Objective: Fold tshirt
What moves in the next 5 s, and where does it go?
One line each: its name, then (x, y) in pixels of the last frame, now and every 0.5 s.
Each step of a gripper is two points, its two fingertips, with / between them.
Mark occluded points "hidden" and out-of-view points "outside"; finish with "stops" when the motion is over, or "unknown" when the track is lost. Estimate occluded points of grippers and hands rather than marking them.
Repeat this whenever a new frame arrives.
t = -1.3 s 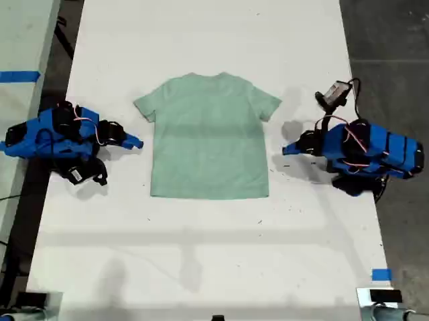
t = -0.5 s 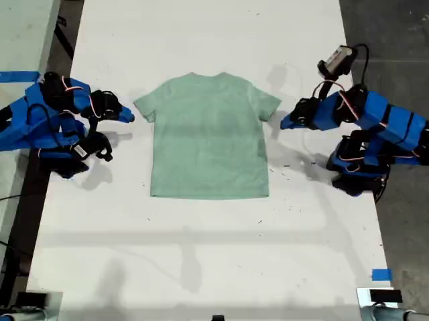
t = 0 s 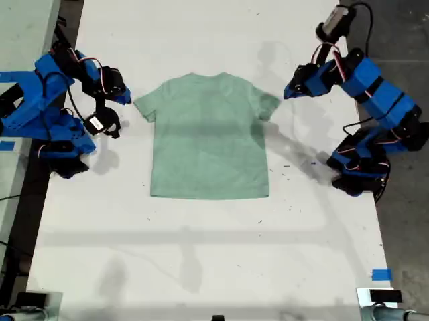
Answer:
green t-shirt: (208, 134) (208, 134) (208, 134) (208, 134) (214, 133) (220, 131) (219, 132) (215, 134) stops
left gripper: (130, 101)/(127, 104) (130, 95)/(126, 98) (129, 88)/(126, 92) (129, 82)/(125, 86) (129, 82)/(126, 86) (130, 82)/(126, 86) (130, 82)/(127, 86) (131, 83)/(127, 86) (142, 83)/(132, 84) (156, 84)/(138, 82) (167, 93)/(148, 91)
right gripper: (284, 95)/(286, 98) (278, 97)/(286, 99) (272, 99)/(286, 100) (266, 100)/(286, 100) (271, 106)/(281, 106) (278, 95)/(281, 95) (258, 96)/(263, 96) (222, 108)/(232, 109) (226, 101)/(240, 103) (239, 89)/(259, 92) (247, 90)/(267, 94)

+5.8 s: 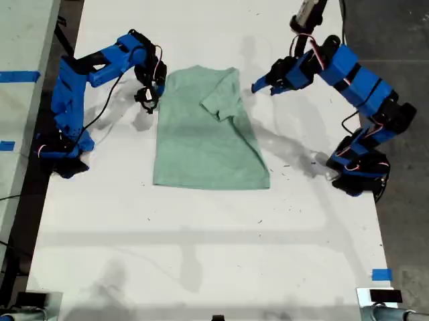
left gripper: (160, 95)/(157, 96) (156, 80)/(153, 82) (200, 89)/(191, 88) (199, 100)/(176, 96) (176, 118)/(151, 114) (172, 152)/(148, 147) (174, 154)/(149, 150) (174, 154)/(149, 150) (174, 154)/(149, 150) (171, 155)/(147, 150) (166, 156)/(145, 152)
right gripper: (253, 91)/(271, 94) (253, 91)/(271, 94) (255, 93)/(273, 97) (257, 100)/(276, 102) (257, 124)/(278, 125) (253, 156)/(273, 154) (255, 164)/(267, 162) (255, 160)/(258, 160) (227, 162)/(236, 162) (209, 165)/(227, 165) (219, 156)/(239, 157)

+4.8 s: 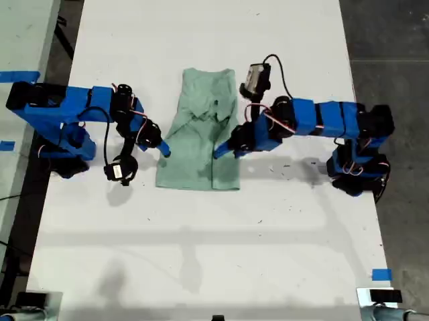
green t-shirt: (203, 134) (200, 133) (198, 133) (192, 132) (200, 129) (204, 131) stops
left gripper: (168, 156)/(144, 150) (163, 157)/(147, 154) (157, 158)/(150, 158) (156, 147)/(152, 149) (197, 160)/(194, 161) (195, 159)/(178, 152) (189, 151)/(160, 145) (185, 160)/(157, 154) (192, 173)/(172, 165) (185, 172)/(178, 170) (182, 169)/(179, 170)
right gripper: (214, 156)/(236, 156) (225, 156)/(243, 157) (235, 156)/(251, 157) (242, 158)/(255, 159) (241, 159)/(255, 159) (243, 159)/(256, 159) (236, 158)/(251, 159) (214, 165)/(235, 165) (208, 178)/(228, 175) (217, 179)/(223, 178) (222, 178)/(226, 177)

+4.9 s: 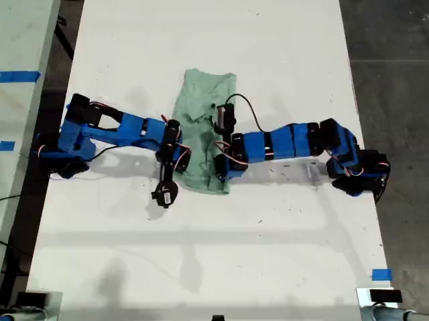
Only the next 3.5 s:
green t-shirt: (204, 132) (209, 136) (213, 132) (219, 122) (222, 116) stops
left gripper: (182, 171)/(178, 171) (183, 162)/(180, 163) (188, 136)/(185, 138) (197, 111)/(189, 111) (196, 105)/(178, 102) (170, 109)/(152, 107) (136, 141)/(130, 143) (136, 146)/(131, 148)
right gripper: (221, 180)/(225, 179) (227, 169)/(230, 169) (234, 144)/(238, 143) (242, 118)/(249, 119) (247, 107)/(265, 112) (261, 109)/(281, 118) (277, 148)/(287, 154) (277, 153)/(286, 159)

